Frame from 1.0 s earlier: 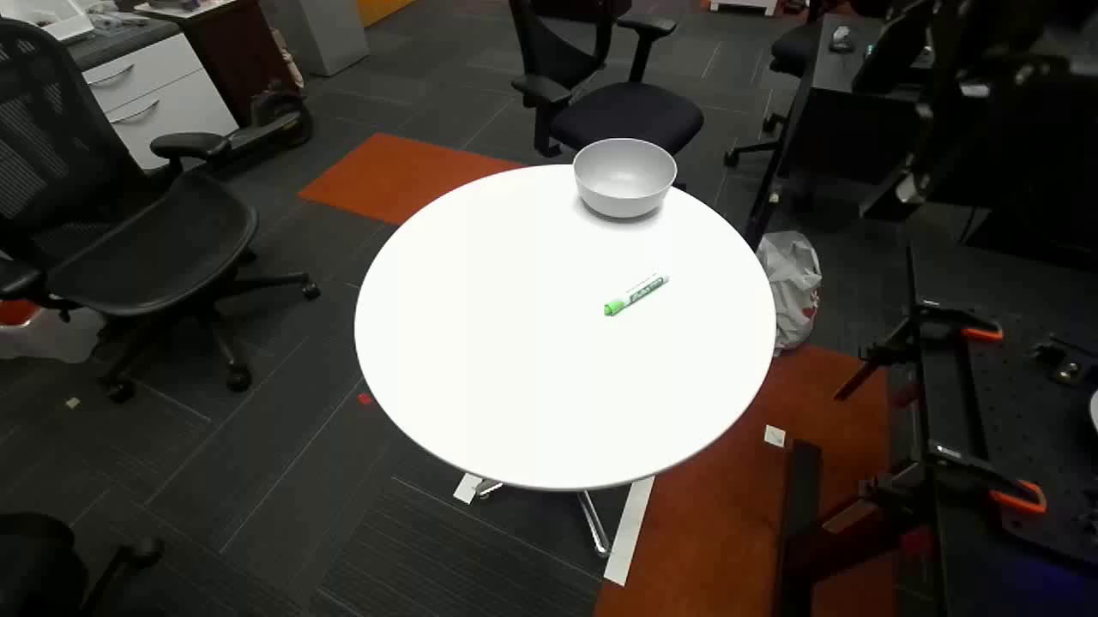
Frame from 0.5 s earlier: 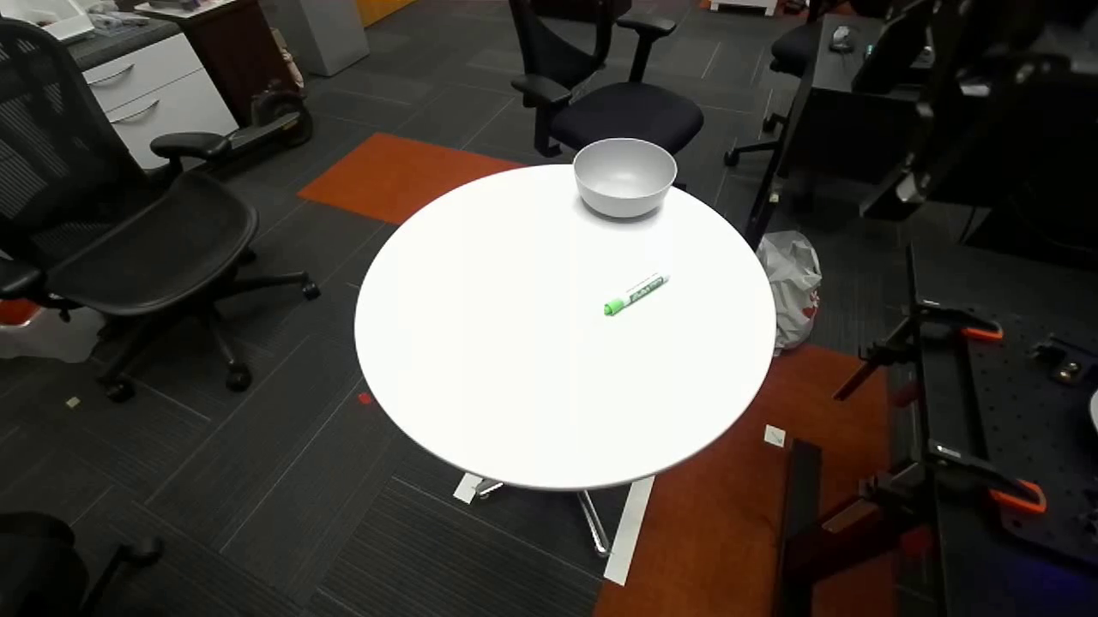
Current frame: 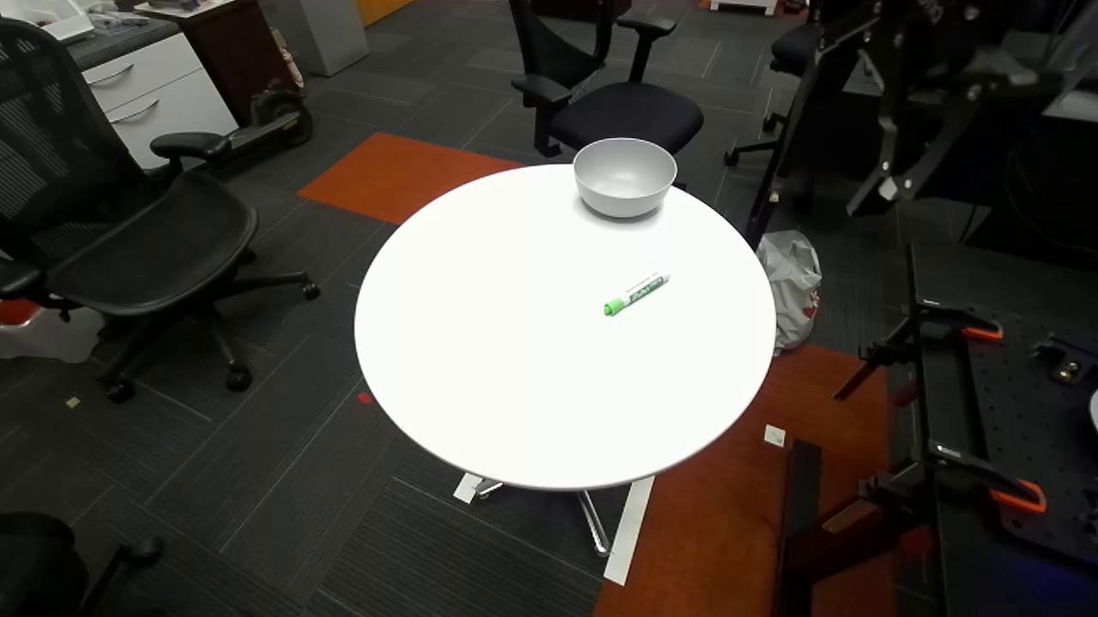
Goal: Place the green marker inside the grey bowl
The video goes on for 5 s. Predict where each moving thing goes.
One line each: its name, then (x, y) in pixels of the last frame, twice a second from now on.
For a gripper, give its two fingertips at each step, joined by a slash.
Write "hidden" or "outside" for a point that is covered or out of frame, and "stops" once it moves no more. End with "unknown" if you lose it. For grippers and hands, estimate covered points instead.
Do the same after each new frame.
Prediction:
green marker: (637, 295) (637, 295) (637, 295) (637, 295) (637, 295) (637, 295) (637, 295) (637, 295) (637, 295) (625, 245) (614, 194)
gripper: (812, 107)/(860, 204) (759, 121)/(841, 183) (751, 128)/(836, 186) (717, 142)/(791, 192) (676, 190)/(740, 229) (635, 222)/(687, 262) (630, 245)/(675, 282) (625, 267)/(668, 302) (622, 276)/(657, 306) (623, 280)/(635, 291) (607, 269)/(615, 278)

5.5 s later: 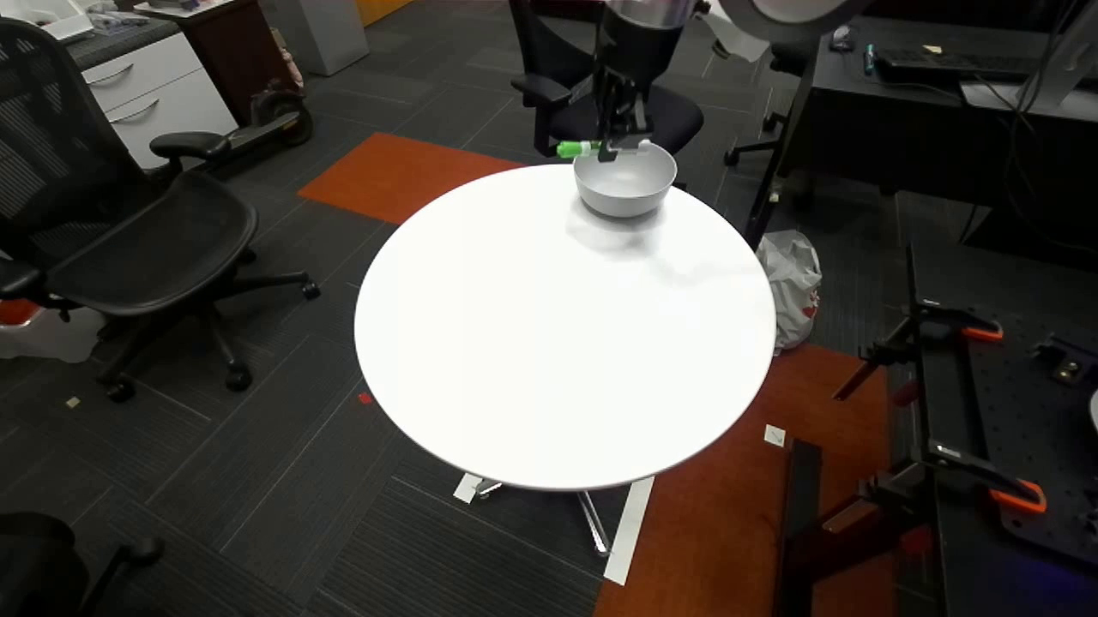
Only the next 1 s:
green marker: (604, 147) (623, 93) (628, 112)
gripper: (599, 151)/(604, 161) (622, 87)/(622, 97) (628, 110)/(626, 118)

